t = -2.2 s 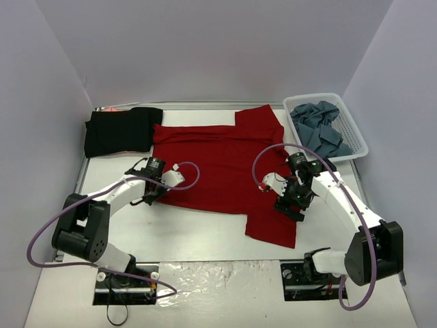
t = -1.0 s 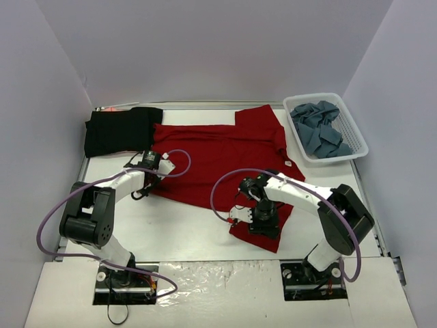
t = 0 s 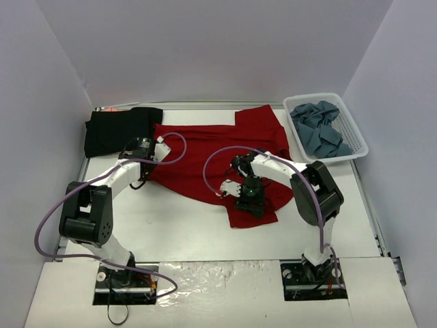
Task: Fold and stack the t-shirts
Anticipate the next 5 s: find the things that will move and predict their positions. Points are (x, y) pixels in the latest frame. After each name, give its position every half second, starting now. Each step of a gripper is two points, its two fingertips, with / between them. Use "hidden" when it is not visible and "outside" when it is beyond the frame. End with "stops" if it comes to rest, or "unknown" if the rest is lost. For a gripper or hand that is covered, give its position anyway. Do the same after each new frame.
left gripper: (143, 181)/(145, 180) (142, 181)/(144, 180) (143, 182)/(145, 180) (143, 182)/(145, 181) (143, 183)/(145, 181) (142, 184)/(144, 182) (142, 184)/(145, 183) (143, 189)/(145, 188) (139, 205)/(141, 203) (136, 213)/(138, 212) (139, 206)/(141, 204)
right gripper: (236, 208)/(262, 217) (242, 216)/(268, 226) (248, 229)/(275, 237) (244, 233)/(273, 240) (242, 235)/(271, 239) (243, 235)/(266, 234) (263, 221)/(267, 221) (287, 204)/(289, 204) (295, 211)/(298, 212) (297, 204)/(300, 204) (289, 178)/(292, 179)

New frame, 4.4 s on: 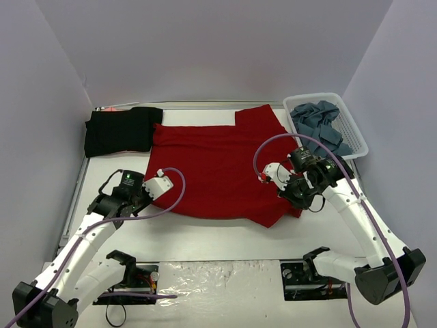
left gripper: (135, 215)/(137, 213) (138, 207)/(140, 206) (140, 200)/(142, 198) (141, 192)/(143, 191) (144, 189)/(158, 179) (144, 186)/(159, 173) stops
right gripper: (299, 209)/(302, 210) (291, 184)/(294, 185) (282, 165)/(285, 166) (277, 162)/(280, 163) (263, 147)/(278, 161) (261, 147)/(277, 165) (248, 166)/(266, 183) (244, 171)/(262, 188) (242, 173)/(260, 190) (255, 183)/(260, 187) (257, 173)/(260, 175)

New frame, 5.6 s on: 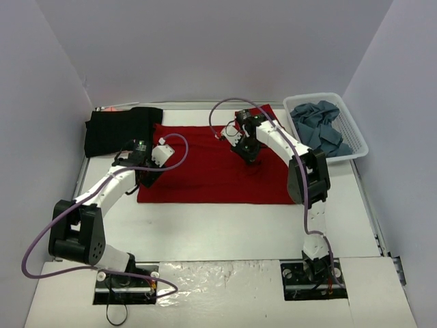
red t-shirt: (226, 162) (226, 162) (226, 162) (226, 162) (226, 162) (226, 162) (226, 162) (226, 162) (227, 164) (227, 170) (227, 178)
left gripper: (146, 187)/(161, 174) (146, 189)/(161, 176) (144, 199)/(161, 187) (143, 211)/(161, 198) (143, 208)/(160, 196) (143, 204)/(147, 201) (142, 204)/(145, 202) (142, 206)/(145, 204) (139, 206)/(142, 204) (132, 210)/(135, 209) (126, 219)/(133, 215)
right gripper: (248, 162)/(251, 163) (232, 153)/(250, 170) (251, 169)/(272, 185) (269, 185)/(289, 203) (273, 186)/(293, 206) (276, 190)/(296, 209) (279, 191)/(298, 210) (286, 194)/(300, 208) (303, 202)/(305, 204) (310, 205)/(313, 207) (308, 207)/(316, 213)

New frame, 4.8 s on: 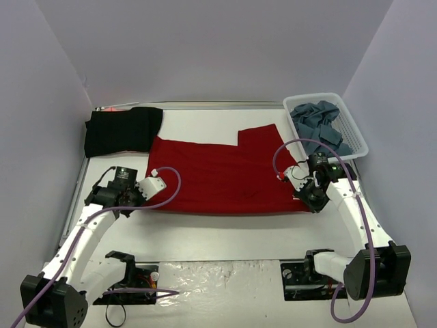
red t-shirt: (227, 175) (227, 183) (227, 188) stops
left gripper: (127, 217)/(130, 215) (125, 222)/(137, 214) (133, 205)/(150, 190) (152, 166)/(167, 147) (160, 156)/(173, 137) (162, 149)/(175, 130) (162, 148)/(173, 132) (160, 146)/(165, 140) (158, 146)/(160, 144) (156, 149)/(158, 147) (156, 151)/(158, 149)
right gripper: (313, 211)/(315, 213) (301, 201)/(316, 214) (288, 174)/(308, 195) (275, 137)/(289, 159) (267, 135)/(278, 157) (263, 139)/(275, 161) (262, 141)/(274, 163) (262, 142)/(274, 164) (261, 132)/(273, 153) (258, 119)/(268, 140) (256, 115)/(265, 137)

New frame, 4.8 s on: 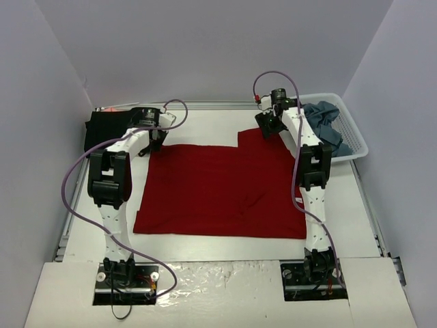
red t-shirt: (227, 188) (227, 188) (227, 188) (227, 188) (227, 188) (227, 188) (227, 189) (227, 191) (226, 194) (225, 196) (225, 200)
left gripper: (156, 150)/(158, 149) (156, 151)/(158, 150) (156, 152)/(158, 150) (156, 152)/(158, 150) (156, 152)/(158, 150) (156, 152)/(158, 150) (156, 151)/(158, 150) (152, 155)/(154, 153) (147, 159)/(149, 158) (144, 165)/(146, 163) (144, 171)/(146, 169)
right gripper: (255, 117)/(265, 138) (257, 114)/(265, 135) (259, 111)/(265, 133) (265, 108)/(268, 131) (270, 117)/(271, 129) (272, 127)/(273, 129) (273, 130)/(274, 132) (278, 135)/(280, 138) (284, 141)/(286, 143) (290, 148)/(292, 150) (296, 157)/(298, 159)

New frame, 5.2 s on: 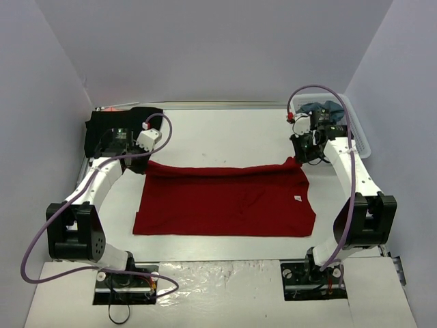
left gripper: (143, 174)/(145, 172) (141, 182)/(143, 180) (141, 186)/(143, 184) (139, 193)/(151, 177) (142, 195)/(156, 174) (143, 191)/(157, 169) stops
right gripper: (298, 161)/(300, 163) (300, 172)/(302, 174) (300, 180)/(302, 182) (288, 167)/(299, 191) (276, 166)/(286, 193) (264, 162)/(272, 190) (261, 169)/(267, 188) (262, 180)/(265, 190) (258, 197)/(260, 199) (254, 208)/(256, 210) (247, 206)/(256, 217)

